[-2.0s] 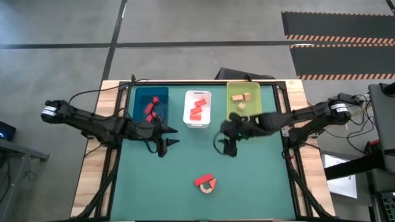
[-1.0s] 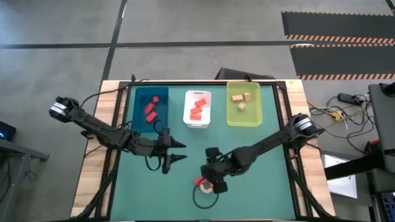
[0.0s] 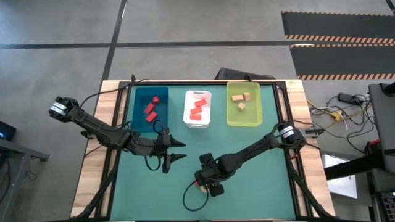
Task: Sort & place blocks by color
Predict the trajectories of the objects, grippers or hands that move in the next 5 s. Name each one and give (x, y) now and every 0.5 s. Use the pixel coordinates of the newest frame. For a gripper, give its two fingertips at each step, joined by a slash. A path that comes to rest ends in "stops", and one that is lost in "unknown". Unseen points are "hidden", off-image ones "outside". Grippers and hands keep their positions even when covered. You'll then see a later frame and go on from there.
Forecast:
long red block: (203, 179) (203, 179) (204, 171) (205, 160) (204, 152) (202, 148) (202, 149) (202, 149) (200, 145) (194, 133) (176, 116)
robot's left gripper: (186, 146)/(186, 155) (186, 146)/(186, 155) (186, 145)/(187, 154) (185, 141)/(186, 150) (187, 138)/(188, 148) (194, 142)/(195, 153) (201, 143)/(203, 154) (202, 145)/(203, 152) (201, 142)/(202, 148) (195, 130)/(198, 136) (176, 108)/(180, 112)
robot's right gripper: (207, 181)/(205, 174) (206, 179)/(204, 174) (205, 172)/(204, 168) (208, 163)/(206, 158) (205, 155)/(205, 149) (202, 150)/(201, 144) (202, 151)/(201, 146) (202, 152)/(201, 145) (203, 151)/(202, 142) (213, 140)/(213, 130) (219, 138)/(219, 129)

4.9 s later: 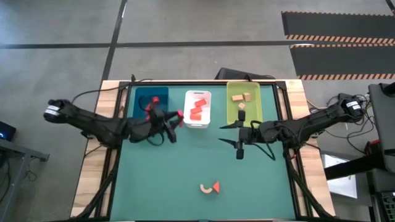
long red block: (180, 118) (160, 105) (151, 107) stops
robot's left gripper: (181, 113)/(184, 117) (163, 100)/(167, 103) (152, 101)/(155, 104) (154, 103)/(157, 106) (155, 105)/(158, 108) (155, 104)/(159, 108) (155, 102)/(159, 107) (169, 104)/(173, 109) (183, 126)/(186, 134) (186, 146)/(187, 154) (182, 160)/(183, 169)
robot's right gripper: (219, 138)/(219, 129) (219, 138)/(219, 129) (219, 138)/(219, 129) (219, 138)/(219, 129) (219, 138)/(219, 129) (219, 138)/(219, 129) (219, 139)/(219, 129) (218, 154)/(218, 145) (224, 171)/(223, 164) (225, 186)/(220, 176) (220, 192)/(214, 184)

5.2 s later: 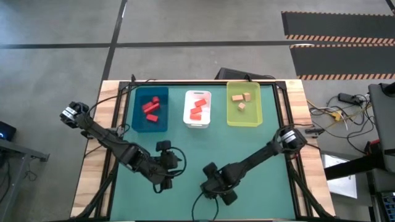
robot's left gripper: (182, 162)/(182, 170) (182, 161)/(182, 170) (180, 160)/(181, 168) (178, 155)/(179, 164) (174, 147)/(175, 156) (174, 148)/(175, 156) (173, 148)/(174, 156) (174, 149)/(175, 157) stops
robot's right gripper: (218, 190)/(214, 183) (217, 188)/(216, 186) (211, 157)/(210, 155) (197, 112)/(196, 110) (196, 104)/(196, 102) (195, 105)/(195, 103) (195, 106)/(196, 101) (202, 118)/(202, 112) (197, 158)/(196, 151) (204, 187)/(203, 180) (207, 196)/(207, 189)

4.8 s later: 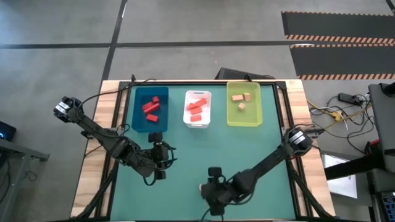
wooden arch block: (205, 189) (206, 189) (207, 187) hidden hidden hidden (236, 90) stops
robot's left gripper: (176, 150)/(177, 159) (177, 150)/(178, 159) (177, 150)/(178, 159) (177, 151)/(178, 159) (178, 151)/(178, 159) (178, 151)/(179, 159) (178, 151)/(179, 159) (167, 148)/(167, 153) (156, 135)/(156, 135) (154, 132)/(154, 132) (154, 132)/(154, 132)
robot's right gripper: (205, 194)/(205, 187) (208, 196)/(208, 189) (209, 193)/(208, 192) (217, 149)/(218, 147) (232, 100)/(233, 98) (240, 91)/(241, 91) (237, 94)/(240, 93) (231, 103)/(235, 99) (241, 125)/(241, 121) (251, 122)/(251, 120) (251, 120)/(251, 119)

